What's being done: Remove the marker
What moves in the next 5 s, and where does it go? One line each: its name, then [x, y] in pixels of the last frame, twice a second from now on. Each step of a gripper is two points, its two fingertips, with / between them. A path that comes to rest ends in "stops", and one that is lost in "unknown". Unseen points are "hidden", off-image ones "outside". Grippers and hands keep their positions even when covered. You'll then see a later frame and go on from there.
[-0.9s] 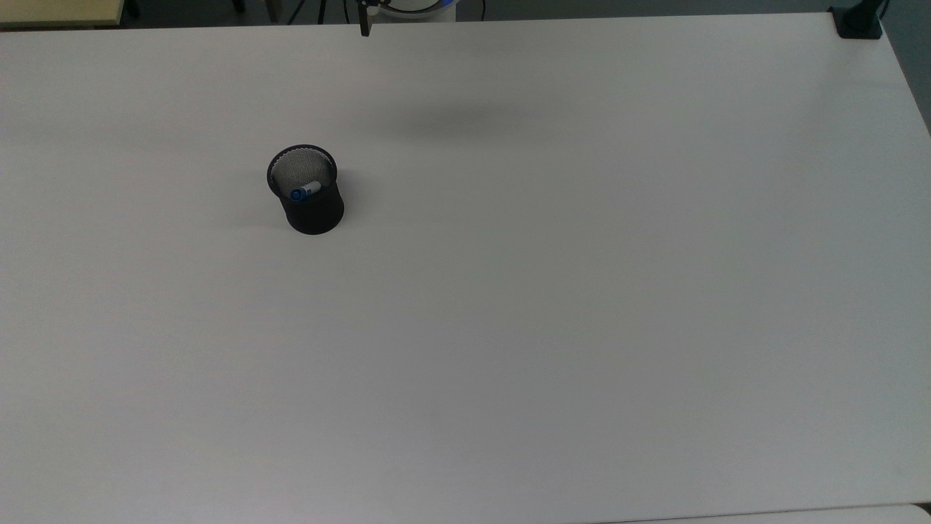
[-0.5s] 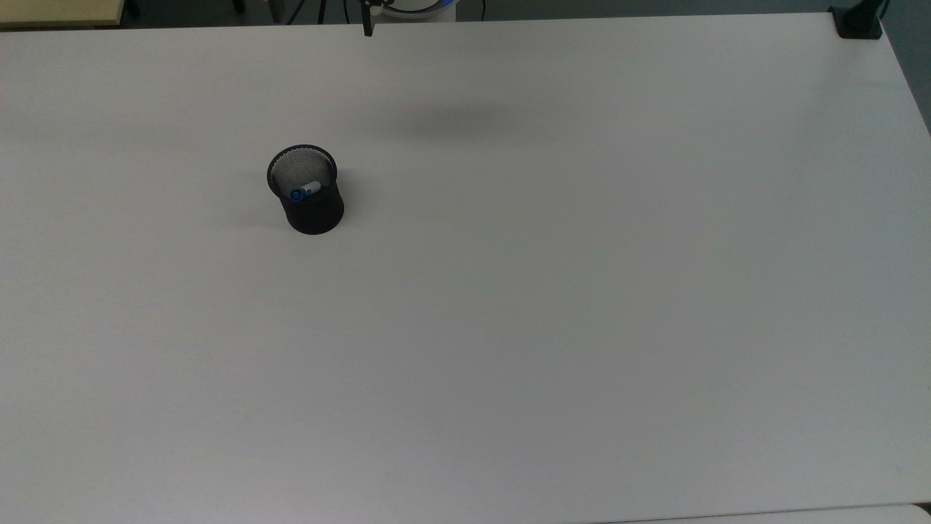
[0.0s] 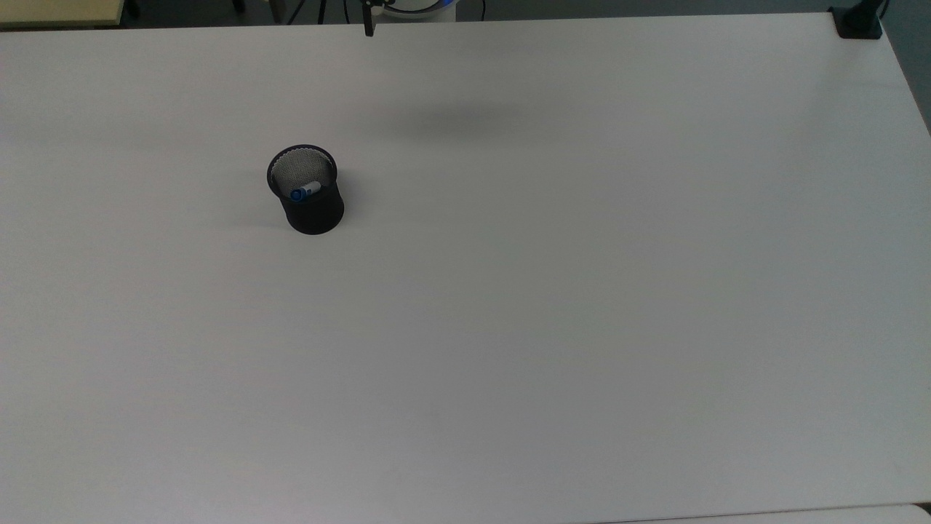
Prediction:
blue and white marker: [308, 191] [308, 191] [308, 191] [308, 191] [308, 191] [308, 191] [308, 191] [309, 190] [312, 190] [308, 177] [298, 131]
gripper: [283, 23]/[365, 36] [283, 23]/[366, 36] [279, 30]/[363, 33] [262, 78]/[343, 80] [271, 138]/[333, 139] [279, 171]/[334, 174] [284, 189]/[336, 193] [295, 200]/[328, 203] [303, 202]/[316, 203] [296, 195]/[310, 197] [278, 142]/[292, 144]

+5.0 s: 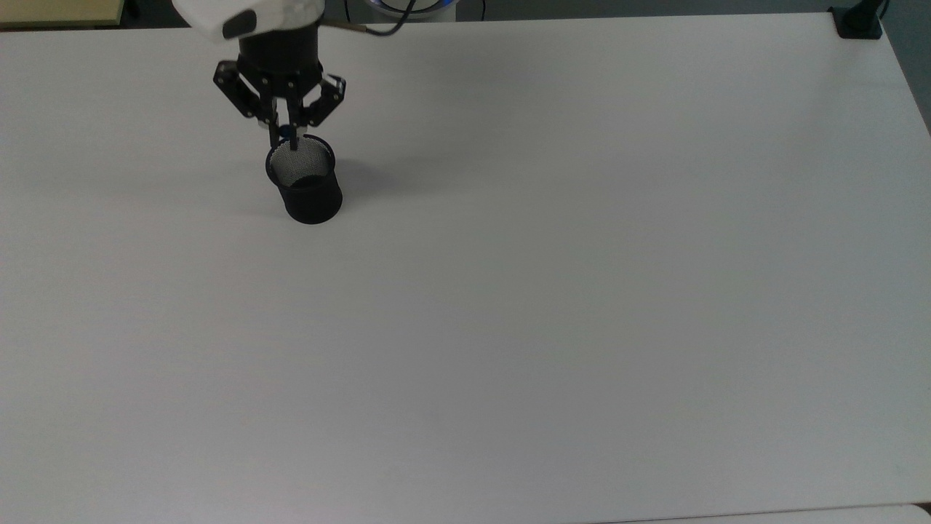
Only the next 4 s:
blue and white marker: [294, 132] [383, 102] [467, 178] [482, 196] [486, 211] stops
gripper: [279, 145]/[293, 147] [379, 124]/[394, 125] [460, 190]/[473, 193] [480, 210]/[492, 214] [468, 221]/[507, 234] [439, 182]/[504, 206] [362, 42]/[434, 72] [342, 9]/[421, 28] [322, 0]/[404, 13]

